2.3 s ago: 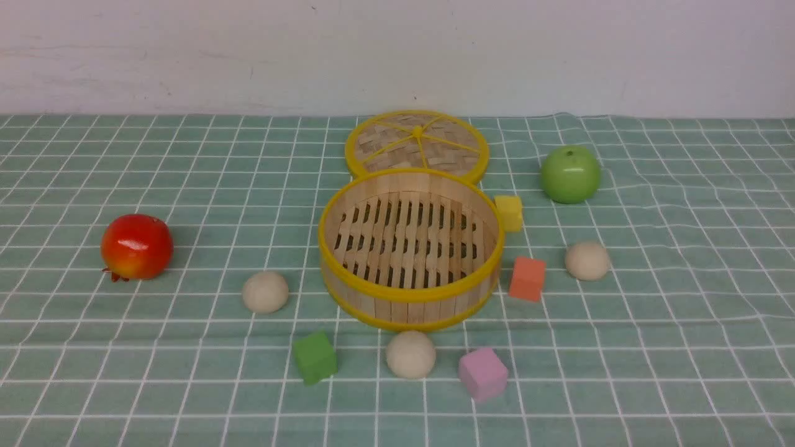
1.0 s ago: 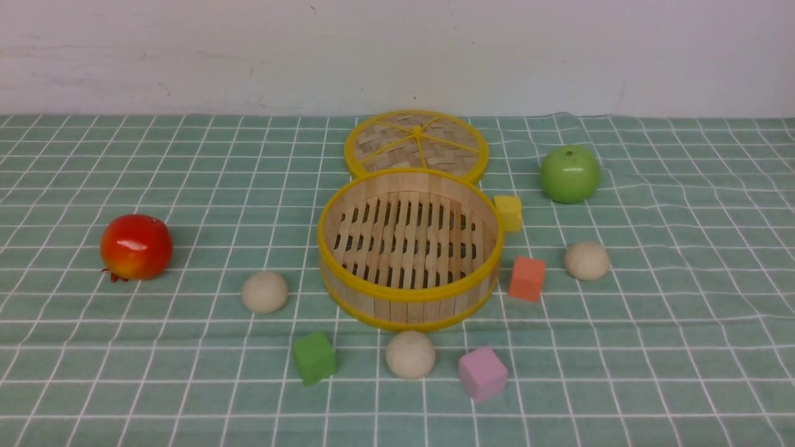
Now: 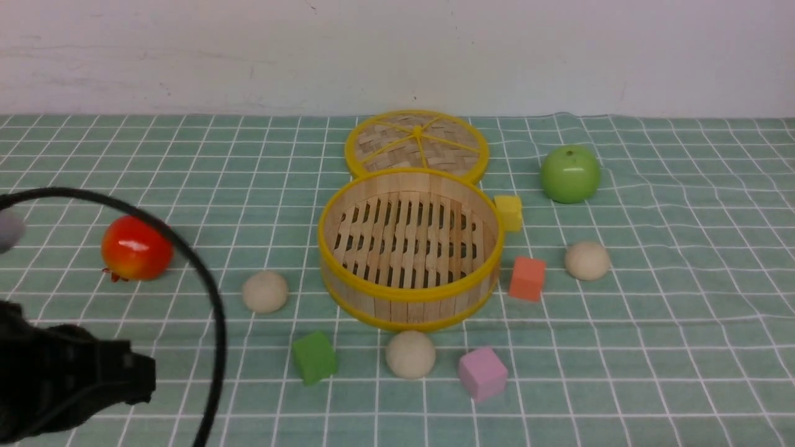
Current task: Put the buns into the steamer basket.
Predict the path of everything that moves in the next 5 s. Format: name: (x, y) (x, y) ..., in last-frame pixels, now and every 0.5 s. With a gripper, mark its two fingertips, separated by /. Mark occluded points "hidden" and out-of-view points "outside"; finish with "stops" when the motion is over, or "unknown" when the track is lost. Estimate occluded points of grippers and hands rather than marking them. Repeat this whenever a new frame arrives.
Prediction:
beige round bun: (266, 292) hidden hidden hidden (280, 284) (312, 269) (345, 253) (357, 245) stops
robot's left gripper: (140, 367)/(140, 367) (259, 357)/(259, 357) (270, 280)/(270, 280) (252, 267)/(269, 268) (261, 275)/(272, 276) (287, 224)/(287, 224) (374, 194)/(374, 194) (355, 217)/(374, 220) (378, 219)/(387, 221) (436, 336)/(446, 341) (409, 337)/(436, 355)

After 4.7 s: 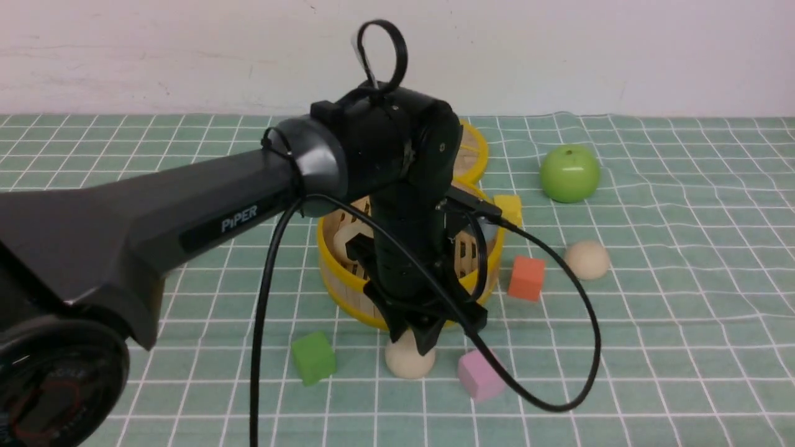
beige round bun: (410, 355) (410, 355) (414, 356) (426, 325) (429, 236) (421, 258) stops
robot's left gripper: (416, 330)/(440, 344) (412, 336)/(439, 353) (425, 345)/(429, 348) (434, 313)/(434, 313) (435, 221)/(436, 221) (414, 246)/(439, 255) (359, 123)/(363, 123) (210, 310)/(210, 310) (139, 369)/(139, 369) stops
robot's right gripper: outside outside outside outside outside outside outside outside outside outside (789, 379)/outside

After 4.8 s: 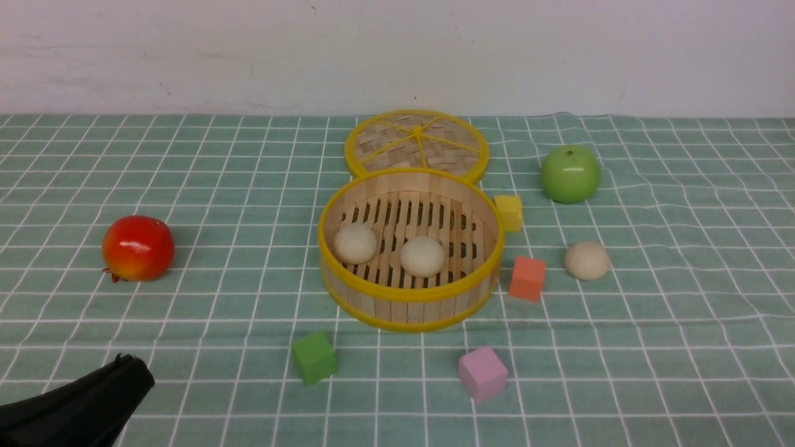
beige round bun: (588, 261) (588, 261) (588, 261) (588, 260) (589, 258) (515, 212) (441, 194) (422, 210) stops
robot's right gripper: outside (679, 315)/(686, 315) (600, 247)/(606, 246) (575, 240)/(598, 237) (575, 250)/(587, 249) (535, 169)/(535, 168) (422, 177)/(427, 176) (407, 189)/(440, 181) (604, 160)/(622, 154) outside outside

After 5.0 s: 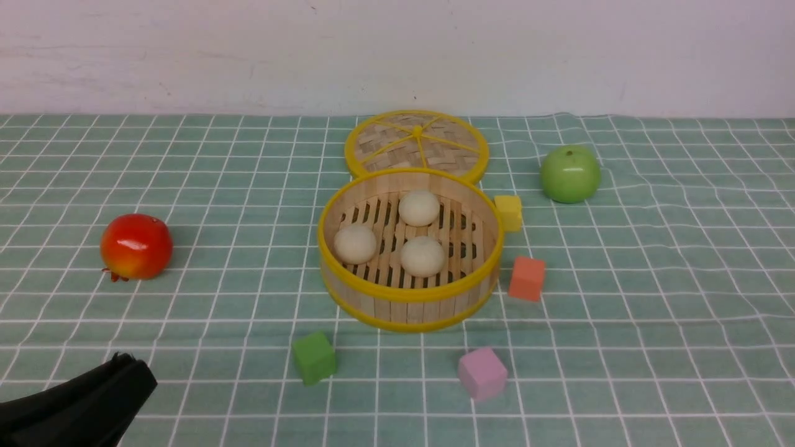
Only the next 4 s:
robot's left gripper: (134, 366)/(143, 370) (134, 366)/(144, 371) (133, 365)/(145, 371) (133, 365)/(145, 371) (83, 398)/(83, 398) outside stops

